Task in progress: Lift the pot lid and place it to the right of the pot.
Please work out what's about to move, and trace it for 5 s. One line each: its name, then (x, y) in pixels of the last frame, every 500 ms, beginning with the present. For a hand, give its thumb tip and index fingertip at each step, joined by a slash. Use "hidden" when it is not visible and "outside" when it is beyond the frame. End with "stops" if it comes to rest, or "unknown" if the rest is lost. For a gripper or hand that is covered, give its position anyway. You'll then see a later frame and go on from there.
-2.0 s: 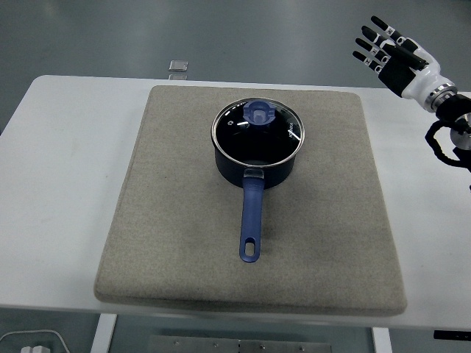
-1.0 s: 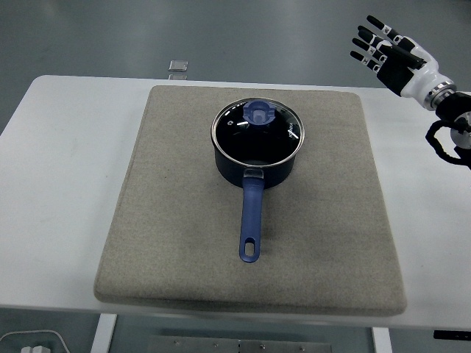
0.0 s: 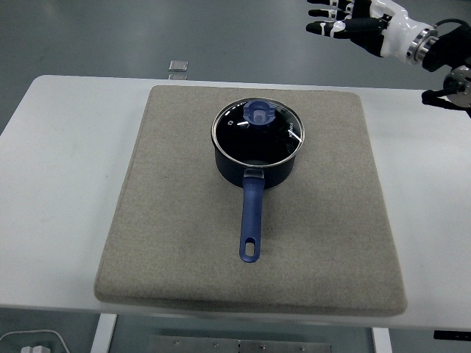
white and black robot hand: (307, 28)/(307, 0) (280, 70)/(264, 20) (270, 102)/(235, 57) (279, 118)/(235, 85) (282, 129)/(236, 102) (283, 132)/(238, 108) (283, 132)/(241, 109) (279, 135)/(238, 110) (279, 133)/(239, 110) stops

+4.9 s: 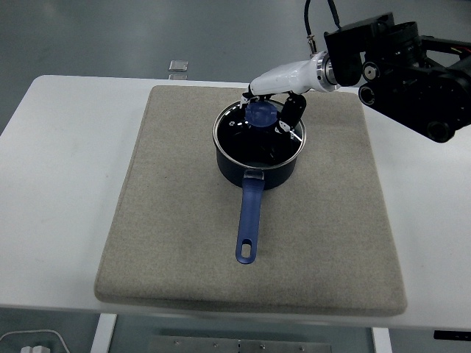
glass lid with blue knob: (260, 133) (261, 135) (263, 136) (262, 133) (267, 122) (308, 97) (339, 102) (341, 119) (339, 129) (337, 134) (336, 135)
white and black robot hand: (277, 131)/(241, 110) (277, 130)/(243, 112) (277, 131)/(244, 113) (277, 127)/(243, 110) (284, 116)/(250, 101) (319, 93)/(293, 76) (349, 99)/(327, 82) (349, 118)/(330, 99) (347, 128)/(329, 110) (343, 133)/(325, 115) (343, 134)/(325, 116)

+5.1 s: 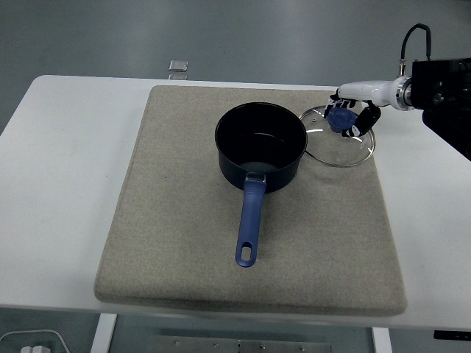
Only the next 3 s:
white and black robot hand: (343, 134)/(325, 116) (344, 138)/(322, 116) (314, 106)/(296, 78) (306, 65)/(300, 33) (316, 44)/(322, 16) (325, 42)/(338, 19) (327, 43)/(344, 19)

